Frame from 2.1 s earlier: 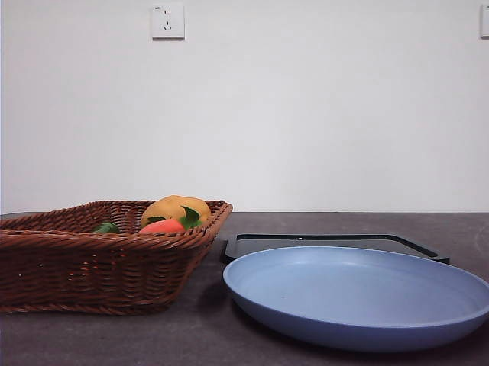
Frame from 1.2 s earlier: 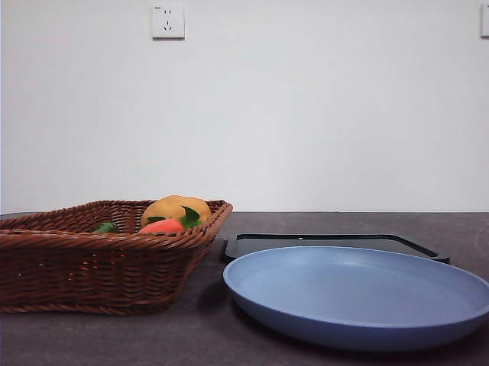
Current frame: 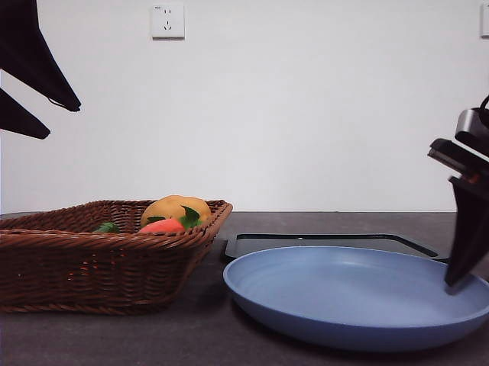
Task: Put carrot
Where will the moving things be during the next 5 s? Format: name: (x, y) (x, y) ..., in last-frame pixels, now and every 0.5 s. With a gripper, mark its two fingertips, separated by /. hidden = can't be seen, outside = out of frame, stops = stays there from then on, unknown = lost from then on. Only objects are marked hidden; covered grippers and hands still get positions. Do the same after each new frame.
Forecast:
toy carrot with green leaves: (131, 244) (131, 244) (131, 244) (132, 244) (131, 232) (160, 169) (276, 105) (318, 207) (345, 207) (336, 209) (323, 224)
blue plate: (359, 297) (369, 282) (374, 230) (374, 231) (374, 231) (372, 230) (365, 233) (361, 240) (358, 224) (339, 221) (330, 237)
left gripper: (78, 108)/(47, 136) (103, 117)/(59, 145) (160, 192)/(115, 200) (164, 250)/(129, 248) (150, 240)/(131, 236) (184, 173)/(161, 171) (304, 100)/(268, 108) (329, 145)/(289, 158) (290, 0)/(249, 32) outside outside
right gripper: (449, 284)/(485, 299) (469, 275)/(477, 284) (478, 226)/(485, 236) (478, 226)/(485, 236) (477, 226)/(485, 235) (475, 226)/(483, 235) (470, 227)/(478, 236) (463, 229)/(472, 237) (446, 213)/(455, 220) (413, 200)/(428, 207) (395, 202)/(421, 213)

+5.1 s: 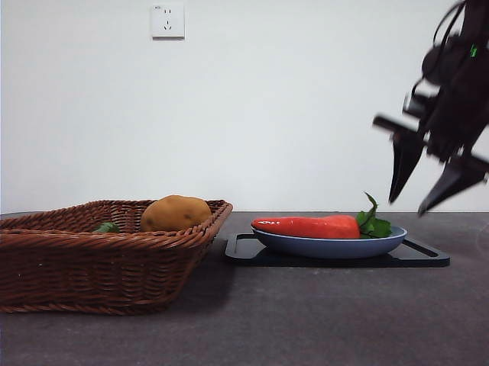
right gripper: (391, 202)/(419, 214) (411, 93)/(415, 93) (421, 39)/(424, 44) (429, 84)/(432, 91) (429, 85)/(432, 92) (429, 85)/(432, 92) (429, 85)/(432, 92) (429, 85)/(432, 92) outside outside outside

